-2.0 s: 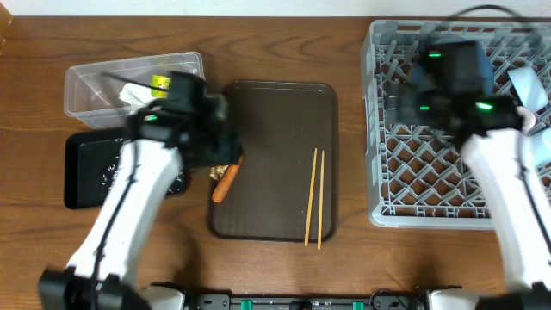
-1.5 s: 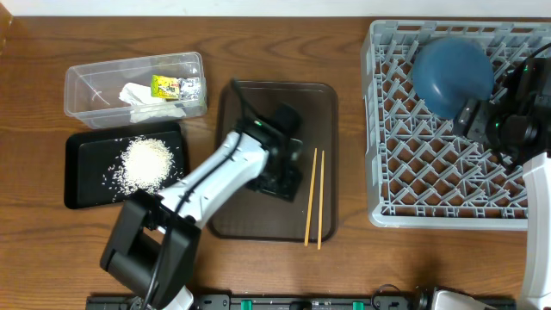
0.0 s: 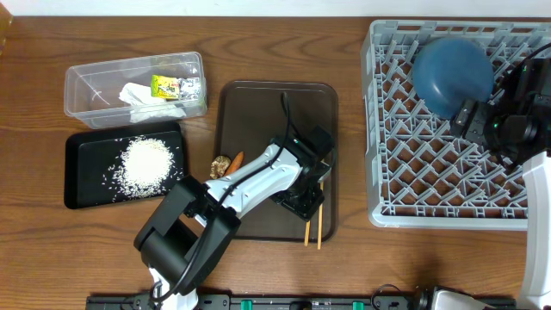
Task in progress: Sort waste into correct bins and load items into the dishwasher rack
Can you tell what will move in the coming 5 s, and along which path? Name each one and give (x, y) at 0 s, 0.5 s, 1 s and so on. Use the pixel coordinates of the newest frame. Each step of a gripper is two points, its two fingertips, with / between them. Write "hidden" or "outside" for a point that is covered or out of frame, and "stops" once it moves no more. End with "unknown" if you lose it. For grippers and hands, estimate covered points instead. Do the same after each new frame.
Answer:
wooden chopstick: (311, 197) (311, 197) (308, 196) (302, 193) (299, 190) (293, 181) (319, 148) (364, 122) (384, 130) (387, 149) (387, 149)
robot's left gripper: (290, 203)/(311, 217) (295, 204)/(314, 220) (294, 204)/(313, 220) (289, 199)/(298, 206) (292, 199)/(294, 200) (289, 194)/(290, 195) (306, 163)/(307, 163) (371, 131)/(373, 132) (391, 138)/(394, 138) (383, 148)/(392, 149) (317, 158)/(332, 161)

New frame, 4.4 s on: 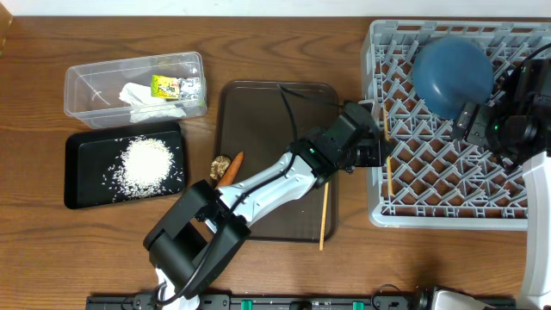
wooden chopstick: (325, 201) (325, 201) (325, 201) (325, 201) (321, 197) (316, 192) (334, 174) (367, 147) (387, 135) (385, 142) (384, 150)
robot's left gripper: (387, 147)/(394, 147) (329, 153)/(342, 157) (308, 182)/(325, 185) (315, 204)/(333, 209) (316, 205)/(330, 208) (321, 204)/(322, 204) (334, 153)/(335, 154) (382, 134)/(384, 135) (395, 146)/(397, 146) (388, 144)/(398, 146) (302, 140)/(317, 144)

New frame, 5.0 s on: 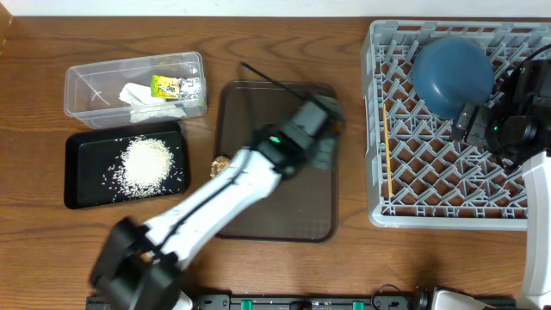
orange carrot: hidden hidden (229, 179) (230, 179) (229, 175) (228, 171) hidden hidden hidden hidden (134, 167)
robot's left gripper: (302, 140)/(317, 144) (214, 160)/(229, 160) (214, 186)/(229, 186) (221, 192)/(235, 192) (225, 192)/(233, 192) (215, 164)/(224, 164) (147, 162)/(156, 158) (136, 170)/(144, 165) (135, 176)/(152, 164) (170, 155)/(194, 144) (200, 172)/(224, 166)

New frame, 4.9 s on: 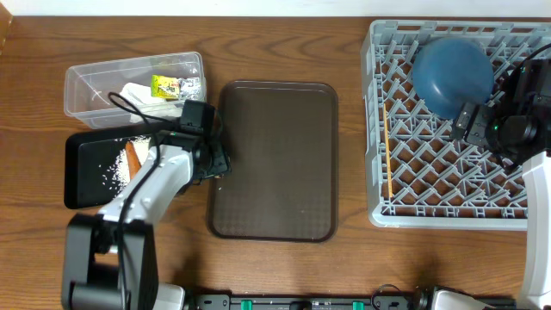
robot's left gripper: (197, 170)/(222, 164) (209, 174)/(223, 171) (205, 169)/(220, 166) (217, 169)/(232, 167) (213, 169)/(228, 168) (216, 168)/(226, 167) (219, 167)/(222, 167) (157, 146)/(161, 144) (128, 170)/(133, 166) (122, 176)/(138, 165) (143, 156)/(174, 146)
robot's right gripper: (457, 122)/(505, 139) (457, 122)/(505, 139) (457, 122)/(505, 139) (457, 122)/(505, 139) (457, 122)/(505, 139) (457, 122)/(505, 139) (457, 122)/(505, 139) (457, 123)/(505, 139) (457, 123)/(505, 139) (455, 122)/(505, 139) (417, 98)/(463, 104)

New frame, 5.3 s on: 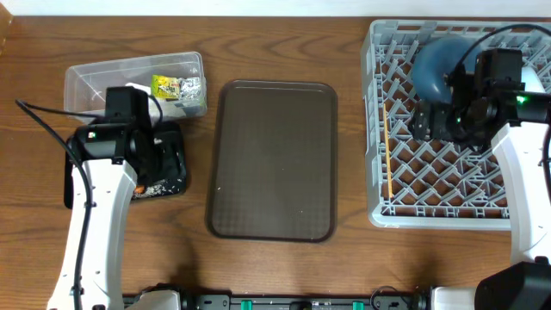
robot's left gripper: (141, 179)/(177, 169) (139, 184)/(182, 172) (135, 197)/(181, 186) (135, 197)/(181, 186) (135, 197)/(181, 187) (135, 197)/(181, 187) (136, 197)/(182, 187) (136, 197)/(182, 187) (136, 198)/(182, 188) (140, 200)/(183, 191) (140, 181)/(182, 173)
robot's right gripper: (412, 125)/(457, 130) (414, 143)/(459, 149) (413, 181)/(460, 187) (409, 199)/(454, 205) (408, 176)/(457, 175) (402, 178)/(452, 171) stops

